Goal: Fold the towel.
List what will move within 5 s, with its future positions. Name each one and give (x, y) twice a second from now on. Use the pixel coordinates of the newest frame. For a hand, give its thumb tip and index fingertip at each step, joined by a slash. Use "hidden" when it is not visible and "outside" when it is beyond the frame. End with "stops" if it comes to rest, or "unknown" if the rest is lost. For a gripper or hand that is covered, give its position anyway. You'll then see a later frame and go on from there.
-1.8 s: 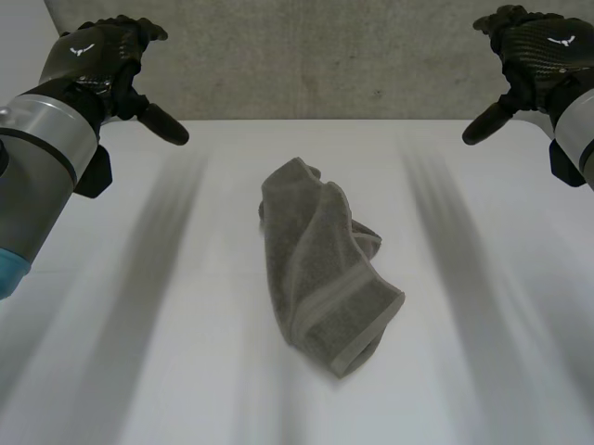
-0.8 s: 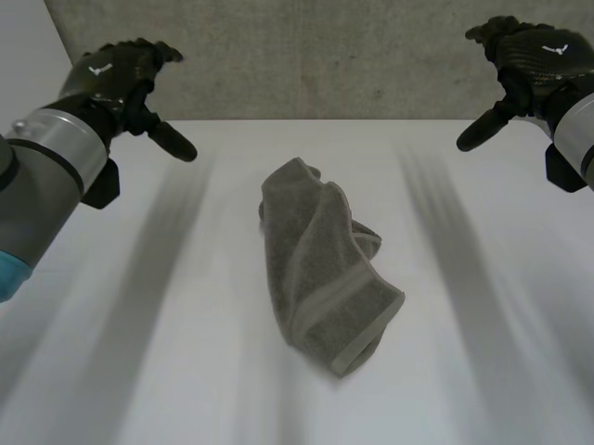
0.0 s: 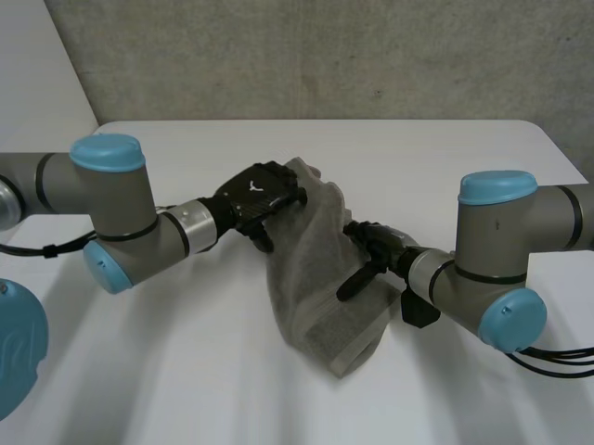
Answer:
grey towel: (324, 270) (321, 246) (325, 249) (329, 252) (330, 257) (319, 267) (308, 277) (298, 285) (289, 291) (280, 297) (290, 284)
left robot hand: (270, 249)/(304, 200) (282, 193)/(294, 174) (276, 209)/(291, 182) (269, 225)/(288, 190) (264, 243)/(285, 198) (264, 267)/(285, 208) (265, 291)/(285, 219) (252, 305)/(269, 235) (219, 307)/(230, 258) (187, 308)/(192, 281) (182, 252)/(193, 228)
right robot hand: (340, 296)/(345, 230) (338, 226)/(330, 189) (343, 240)/(334, 185) (349, 253)/(337, 181) (357, 263)/(341, 177) (371, 255)/(346, 175) (386, 248)/(351, 173) (388, 249)/(350, 183) (370, 261)/(342, 210) (353, 274)/(334, 238) (371, 269)/(346, 234)

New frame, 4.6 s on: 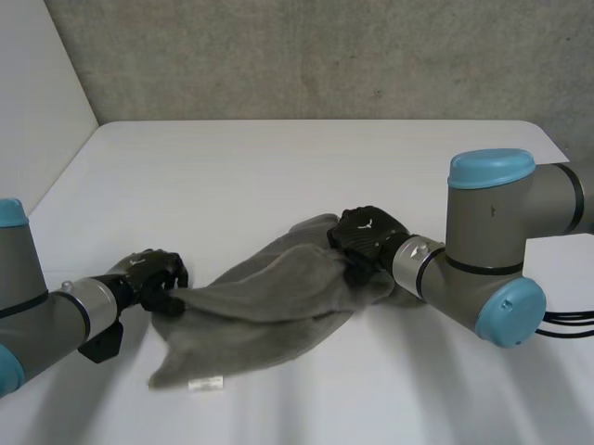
grey towel: (278, 299) (292, 280) (298, 217) (300, 210) (297, 255) (297, 255) (297, 255) (292, 185) (285, 97) (278, 9) (320, 230)
left robot hand: (180, 308)/(184, 286) (183, 238)/(195, 214) (190, 202)/(200, 179) (198, 238)/(215, 201) (192, 329)/(220, 272) (179, 362)/(203, 306) (175, 348)/(191, 322) outside outside outside (176, 245)/(186, 222)
right robot hand: (350, 276)/(332, 244) (376, 267)/(349, 232) (390, 221)/(369, 189) (408, 234)/(378, 184) (424, 296)/(384, 212) (425, 302)/(387, 216) (424, 309)/(385, 224) outside outside outside (412, 275)/(389, 249)

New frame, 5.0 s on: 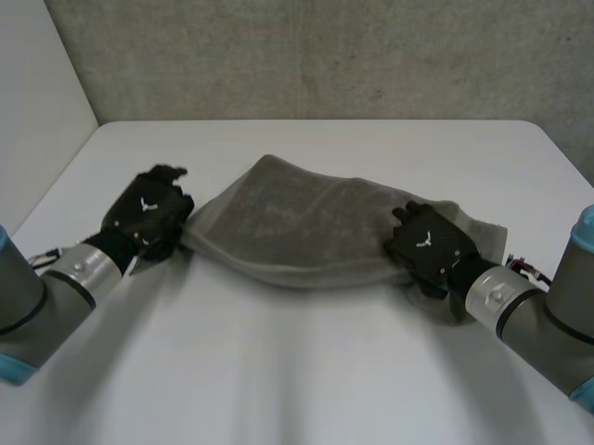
grey towel: (320, 230) (316, 230) (319, 231) (324, 235) (323, 237) (323, 238) (323, 239) (324, 236) (327, 256) (329, 274) (329, 272)
left robot hand: (176, 245)/(186, 222) (186, 259)/(199, 222) (176, 276)/(187, 246) (180, 288)/(192, 261) (185, 292)/(195, 266) (190, 295)/(199, 271) (197, 296)/(205, 275) (191, 280)/(198, 261) (171, 253)/(180, 234) (157, 234)/(168, 215) (163, 237)/(171, 219)
right robot hand: (412, 275)/(389, 249) (420, 239)/(402, 207) (426, 233)/(414, 203) (437, 239)/(425, 211) (436, 243)/(425, 215) (435, 246)/(424, 218) (434, 249)/(423, 221) (433, 250)/(423, 223) (432, 251)/(406, 190) (427, 261)/(389, 177) (411, 289)/(387, 240)

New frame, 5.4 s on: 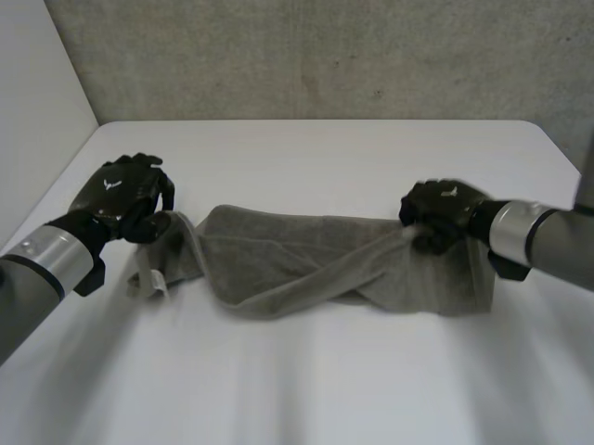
grey towel: (326, 264) (322, 241) (321, 237) (321, 232) (320, 228) (302, 255) (296, 262) (303, 254) (315, 248) (320, 252) (320, 251)
left robot hand: (167, 221)/(168, 208) (144, 191)/(147, 180) (151, 212)/(157, 199) (158, 234)/(167, 219) (165, 255)/(177, 238) (103, 239)/(111, 226) (97, 215)/(103, 204) (163, 182)/(170, 166) (191, 175)/(202, 141) (199, 195)/(217, 139) (199, 216)/(218, 150)
right robot hand: (416, 243)/(405, 222) (492, 198)/(461, 177) (488, 217)/(459, 194) (485, 236)/(458, 210) (482, 255)/(456, 227) (469, 311)/(438, 282) (440, 303)/(409, 276) (459, 263)/(440, 241) (466, 255)/(450, 215) (467, 284)/(444, 213) (474, 310)/(447, 230)

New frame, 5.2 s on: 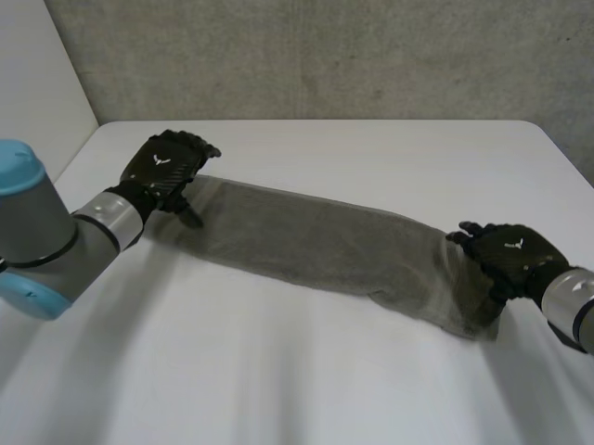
grey towel: (320, 251) (328, 251) (369, 255) (372, 257) (334, 255) (334, 256) (334, 257) (334, 257) (335, 262) stops
left robot hand: (199, 224)/(219, 154) (187, 259)/(200, 182) (172, 270)/(182, 192) (168, 263)/(176, 185) (171, 254)/(179, 174) (229, 249)/(238, 167) (262, 254)/(269, 174) (259, 271)/(260, 200) (251, 284)/(249, 213) (244, 252)/(246, 171) (245, 272)/(247, 193)
right robot hand: (477, 321)/(447, 237) (476, 315)/(461, 274) (545, 284)/(528, 256) (471, 268)/(449, 240) (272, 275)/(250, 250) (310, 270)/(273, 205) (356, 276)/(318, 201) (416, 301)/(396, 261) (435, 309)/(422, 268) (442, 311)/(428, 239) (426, 324)/(416, 265)

